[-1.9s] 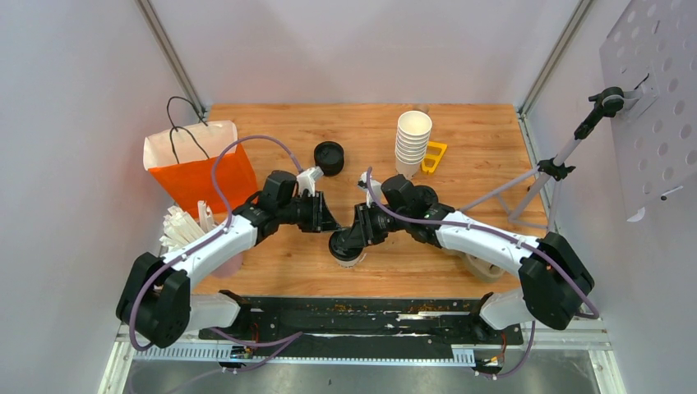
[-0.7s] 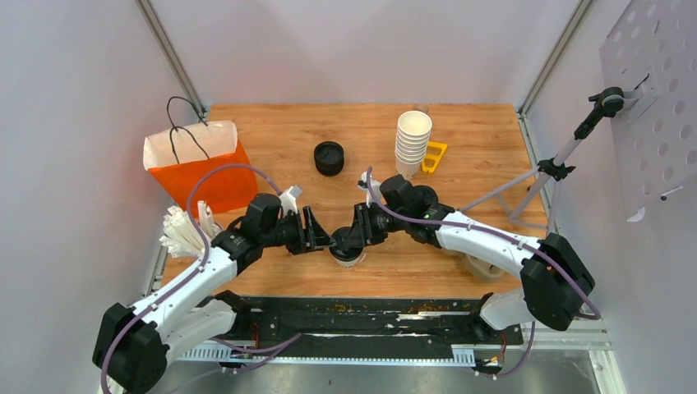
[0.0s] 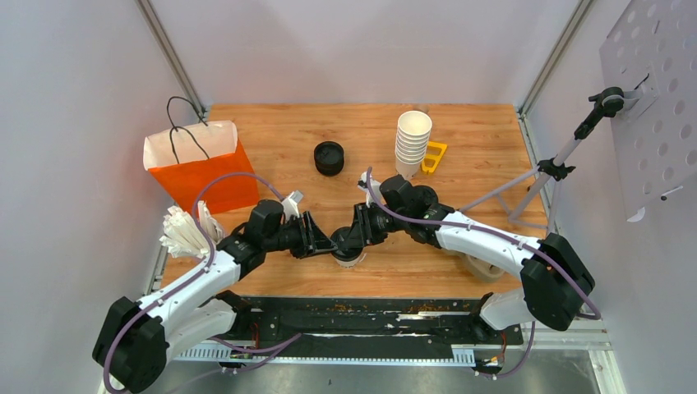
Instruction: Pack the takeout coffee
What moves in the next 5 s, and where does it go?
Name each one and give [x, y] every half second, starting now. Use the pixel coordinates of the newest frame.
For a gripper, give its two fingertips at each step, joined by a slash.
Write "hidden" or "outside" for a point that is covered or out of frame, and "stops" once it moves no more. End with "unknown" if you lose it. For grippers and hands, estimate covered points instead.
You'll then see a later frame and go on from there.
white coffee cup with black lid: [347, 247] [351, 245] [355, 243] [361, 240] [362, 239] stops
robot's left gripper: [329, 250]/[336, 246] [331, 248]/[337, 246] [336, 244]/[340, 243] [342, 230]/[349, 231] [342, 230]/[350, 231] [343, 229]/[350, 230] [344, 229]/[351, 230] [345, 229]/[351, 230] [347, 223]/[355, 225] [342, 221]/[355, 224] [346, 226]/[355, 228]
robot's right gripper: [343, 245]/[348, 244] [344, 245]/[348, 244] [344, 245]/[349, 244] [361, 239]/[370, 238] [374, 228]/[383, 227] [372, 234]/[379, 233] [373, 235]/[378, 234] [374, 237]/[378, 236] [378, 233]/[385, 233] [380, 223]/[388, 222] [377, 228]/[383, 228]

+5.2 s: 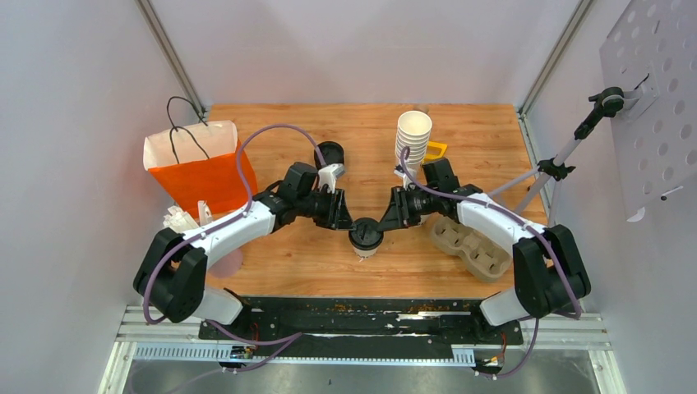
white coffee cup with black lid: [366, 237] [367, 237] [367, 237] [367, 237] [367, 237] [367, 237] [375, 238] [396, 239] [409, 239] stops
robot's left gripper: [348, 226]/[355, 228] [350, 225]/[356, 227] [347, 185]/[367, 190] [303, 165]/[330, 176] [270, 191]/[299, 204] stops
robot's right gripper: [378, 228]/[382, 228] [378, 229]/[381, 230] [380, 208]/[392, 207] [360, 224]/[389, 211] [354, 234]/[383, 217] [355, 239]/[379, 223] [354, 239]/[377, 224] [379, 240]/[404, 226] [402, 239]/[428, 229] stops

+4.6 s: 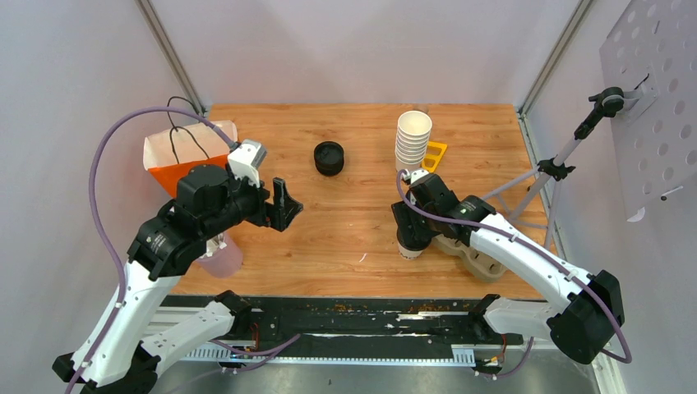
orange paper bag: [202, 169] [202, 169] [202, 169] [202, 169] [202, 169] [202, 169] [203, 169] [204, 169] [202, 168] [222, 169] [268, 195]
robot's left gripper: [272, 194]/[302, 205] [273, 194]/[303, 205] [278, 191]/[308, 202] [282, 163]/[311, 168] [229, 114]/[258, 113] [224, 134]/[246, 133] [237, 143]/[239, 143] [222, 139]/[239, 139] [233, 141]/[237, 141] [249, 141]/[249, 141] [294, 183]/[294, 183]
robot's right gripper: [402, 236]/[428, 227] [399, 233]/[431, 222] [397, 215]/[430, 204] [399, 188]/[435, 178] [389, 198]/[420, 186] [387, 199]/[418, 187] [389, 206]/[419, 195] [389, 207]/[418, 196] [390, 208]/[419, 197] [390, 208]/[420, 197] [392, 198]/[425, 193]

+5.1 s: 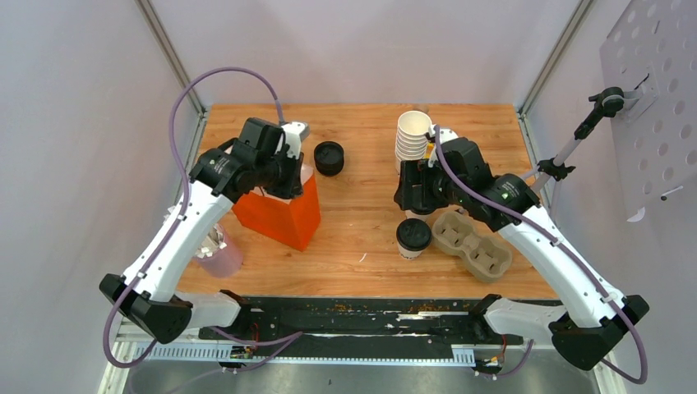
orange paper bag: [272, 200] [308, 209] [316, 211] stops
robot's left gripper: [302, 192]/[302, 192] [333, 206]/[333, 206] [336, 209]/[341, 214] [325, 176]/[350, 193] [271, 169]/[305, 182] [260, 177]/[295, 190] [256, 177]/[292, 190] [254, 180]/[289, 193] [253, 183]/[287, 196] stops
robot's right gripper: [397, 197]/[431, 193] [428, 198]/[465, 203] [458, 216]/[488, 231] [464, 226]/[488, 244] [458, 232]/[480, 248] [463, 238]/[478, 248] stops

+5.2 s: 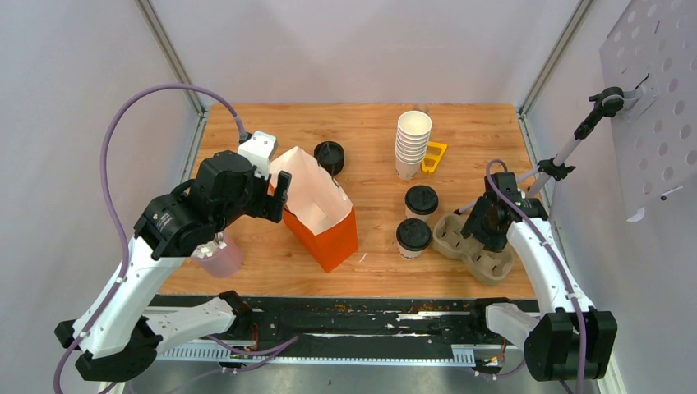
robot's right gripper: [466, 237]/[484, 246] [453, 221]/[479, 226] [457, 225]/[476, 211] [464, 251]/[474, 235] [468, 254]/[476, 240] [468, 242]/[476, 229] [468, 248]/[476, 235] [468, 249]/[475, 238] [468, 249]/[473, 241] [469, 244]/[474, 237] [470, 243]/[475, 236]

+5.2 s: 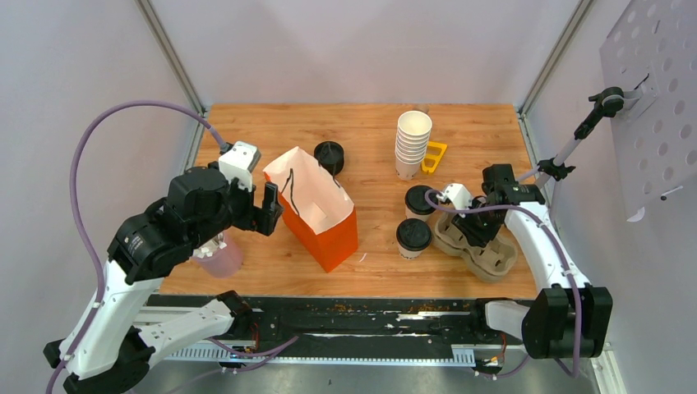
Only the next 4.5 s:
orange paper bag: [313, 209] [313, 209] [313, 209] [313, 209] [314, 209] [313, 210] [311, 211] [311, 211] [308, 217] [300, 231]
cardboard cup carrier: [476, 244] [480, 215] [434, 180] [379, 154] [336, 150] [309, 157] [304, 170] [306, 178] [308, 183] [308, 192]
robot's left gripper: [249, 194]/[283, 207] [249, 194]/[283, 208] [252, 195]/[286, 207] [256, 190]/[290, 199] [270, 177]/[294, 181] [278, 183]/[278, 183] [275, 188]/[286, 189] [275, 185]/[293, 187] [280, 192]/[280, 192] [281, 195]/[281, 195]
robot's right gripper: [471, 243]/[476, 235] [474, 214]/[480, 206] [468, 166]/[477, 159] [378, 150]/[386, 141] [333, 154]/[342, 147] [305, 159]/[314, 153] [299, 176]/[308, 169] [302, 179]/[311, 172] [305, 180]/[314, 174] [303, 191]/[312, 183]

